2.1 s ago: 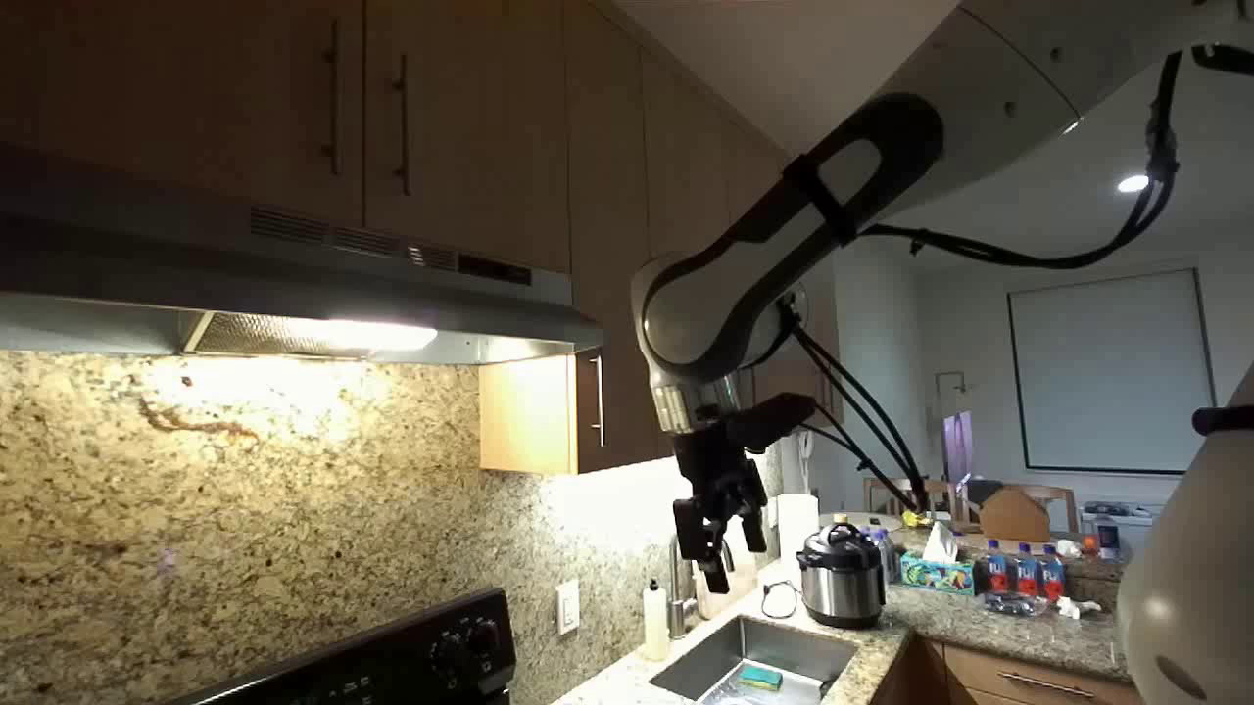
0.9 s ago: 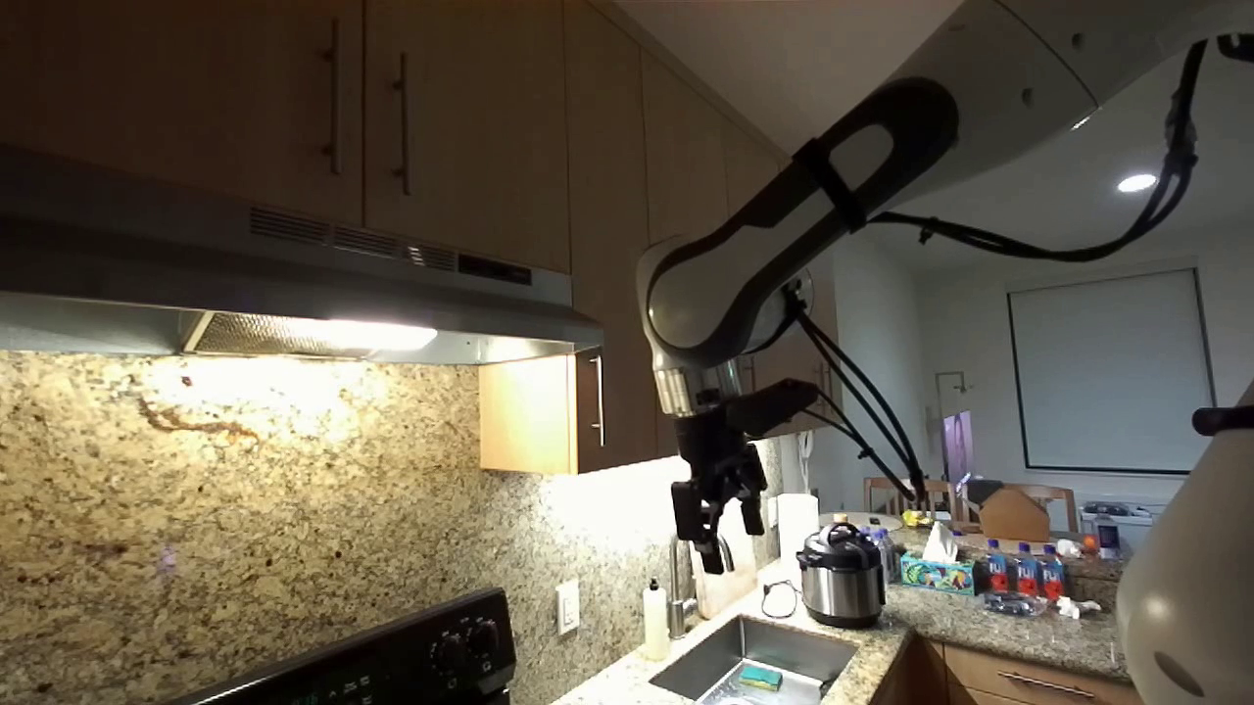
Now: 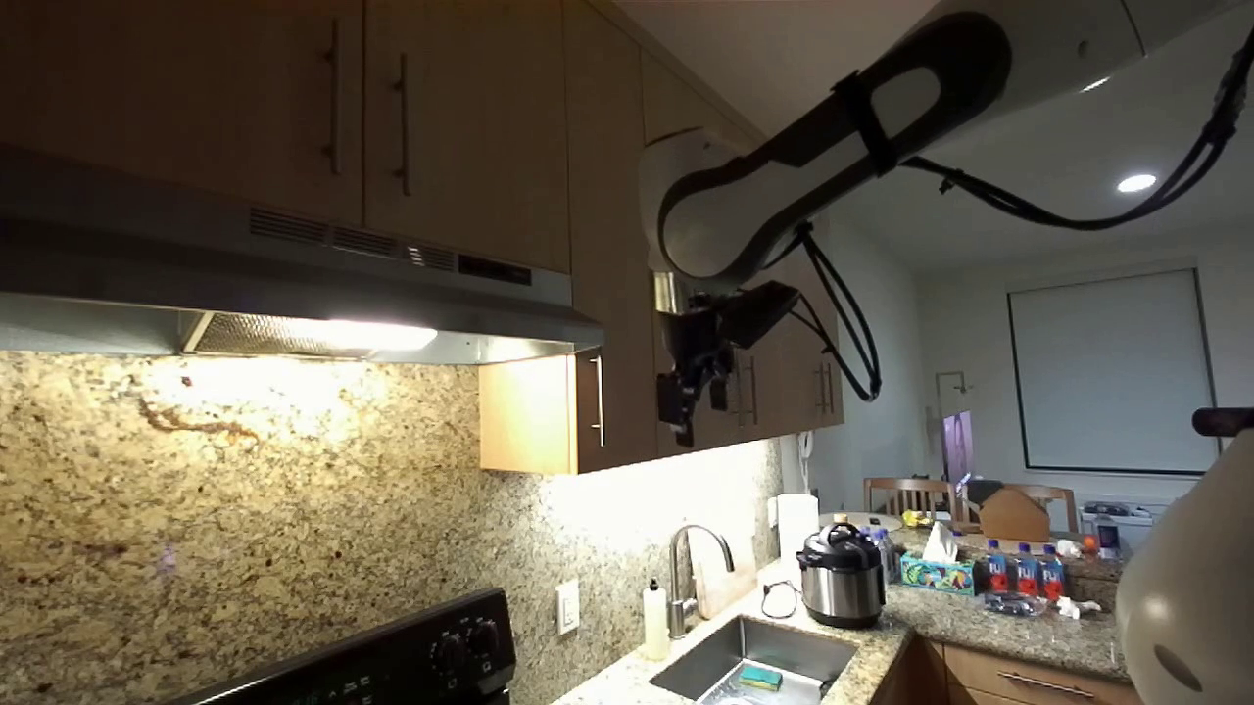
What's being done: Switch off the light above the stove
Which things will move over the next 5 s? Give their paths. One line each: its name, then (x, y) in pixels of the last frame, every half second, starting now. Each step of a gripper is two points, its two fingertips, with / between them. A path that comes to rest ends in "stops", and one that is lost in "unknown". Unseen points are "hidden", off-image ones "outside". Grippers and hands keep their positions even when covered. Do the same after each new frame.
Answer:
gripper: (719, 409)/(686, 442) (693, 357)/(663, 390) (691, 356)/(660, 388) (658, 316)/(616, 331) (611, 270)/(566, 267) (608, 270)/(562, 268) (603, 270)/(558, 267) (586, 264)/(546, 259) (582, 263)/(543, 258) (576, 267)/(537, 261) (562, 272)/(526, 266)

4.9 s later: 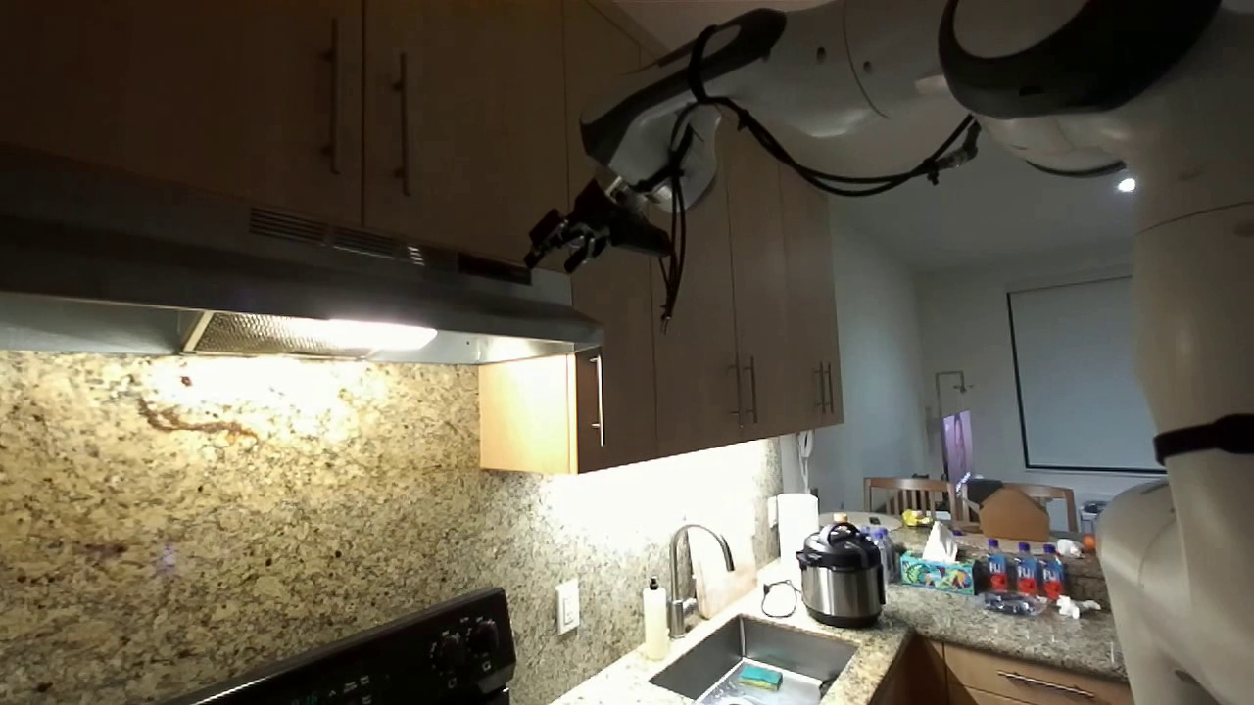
gripper: (566, 270)/(530, 265) (560, 273)/(525, 267) (554, 275)/(517, 270) (546, 274)/(510, 271) (540, 277)/(504, 274) (539, 279)/(503, 276) (540, 273)/(504, 270) (543, 273)/(507, 269) (542, 274)/(506, 269) (542, 275)/(504, 268) (547, 283)/(507, 274)

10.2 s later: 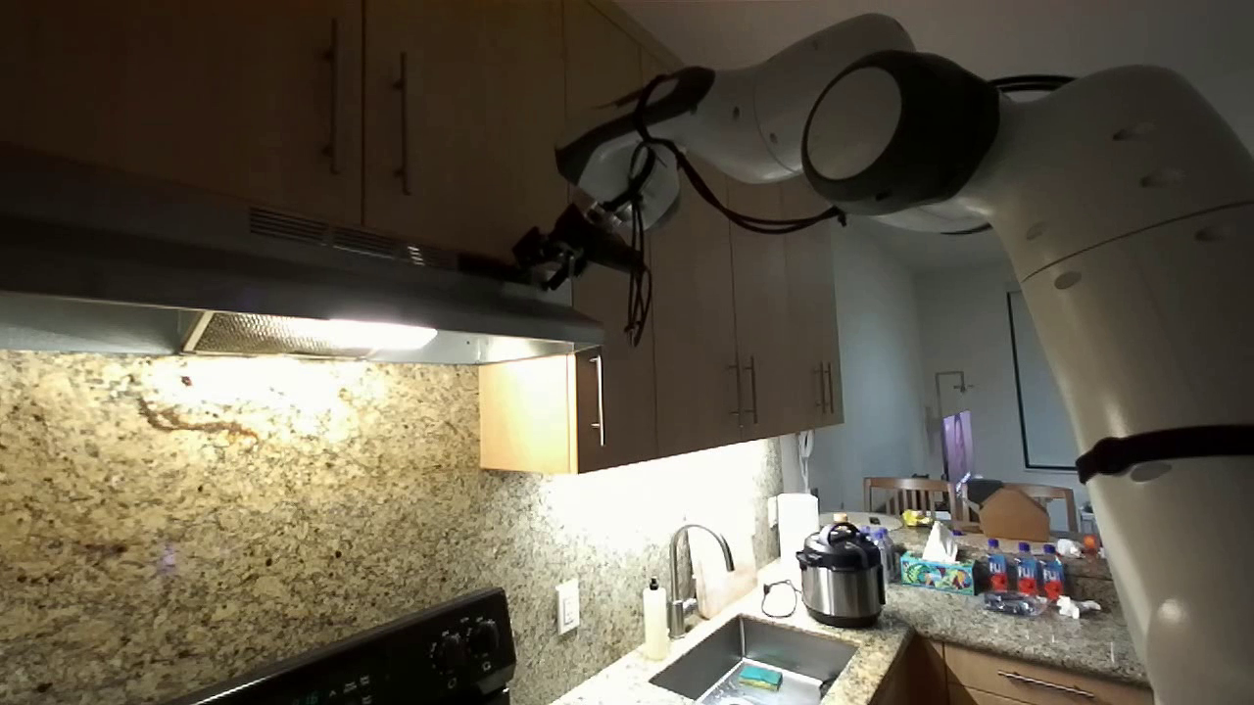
gripper: (550, 287)/(513, 279) (551, 286)/(515, 278) (549, 286)/(513, 277) (546, 285)/(509, 276) (540, 284)/(504, 274) (539, 284)/(504, 274) (539, 288)/(504, 279) (540, 288)/(504, 279) (540, 288)/(505, 279) (541, 289)/(506, 279) (580, 261)/(544, 253)

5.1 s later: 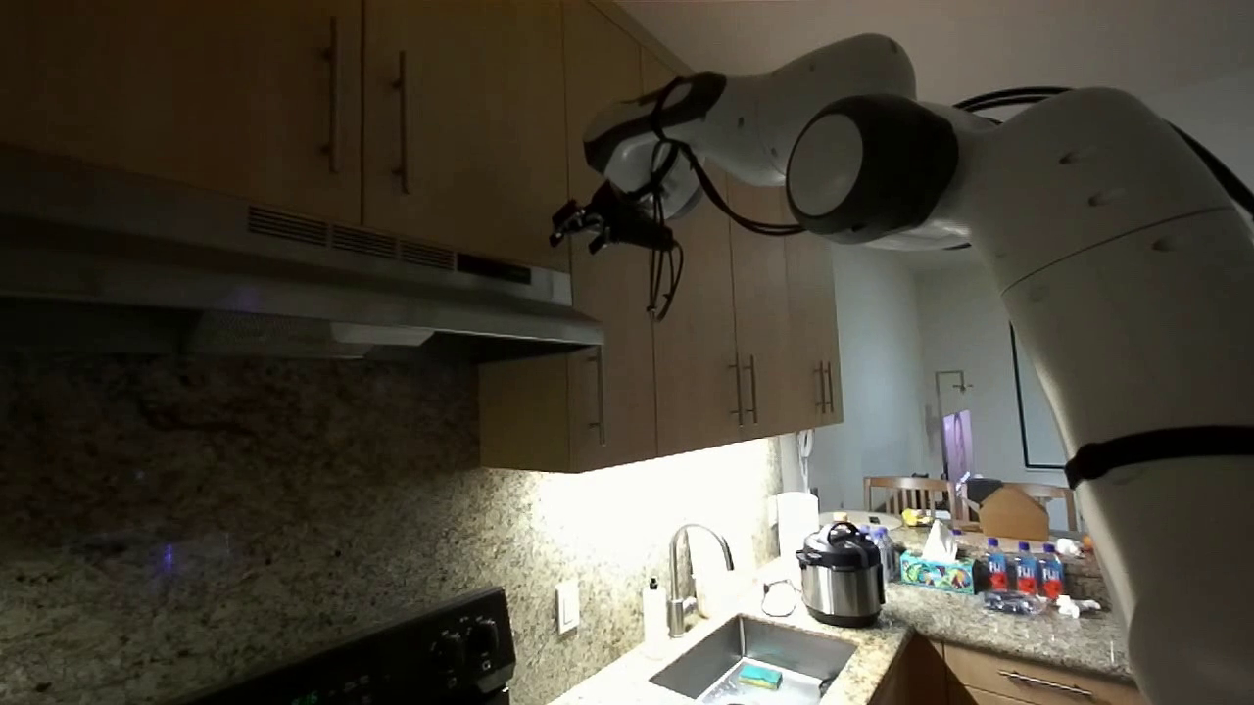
gripper: (590, 252)/(554, 244) (589, 237)/(553, 229) (602, 239)/(566, 227) (637, 275)/(604, 258) (628, 279)/(595, 262) (589, 280)/(554, 258) (590, 283)/(549, 260) (633, 274)/(587, 251) (669, 333)/(621, 309) (683, 384)/(634, 361) (680, 387)/(631, 364)

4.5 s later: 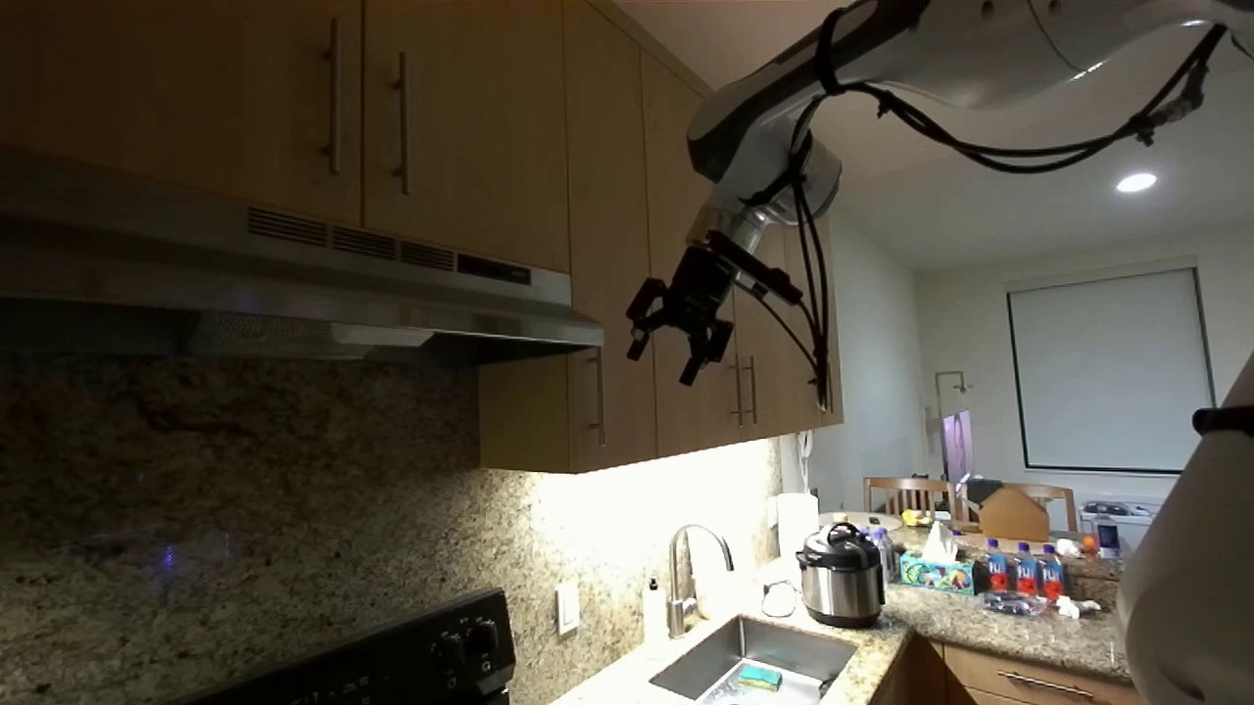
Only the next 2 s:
gripper: (683, 384)/(634, 362) (681, 385)/(631, 362) (675, 449)/(622, 431) (697, 511)/(644, 510) (706, 500)/(656, 502)

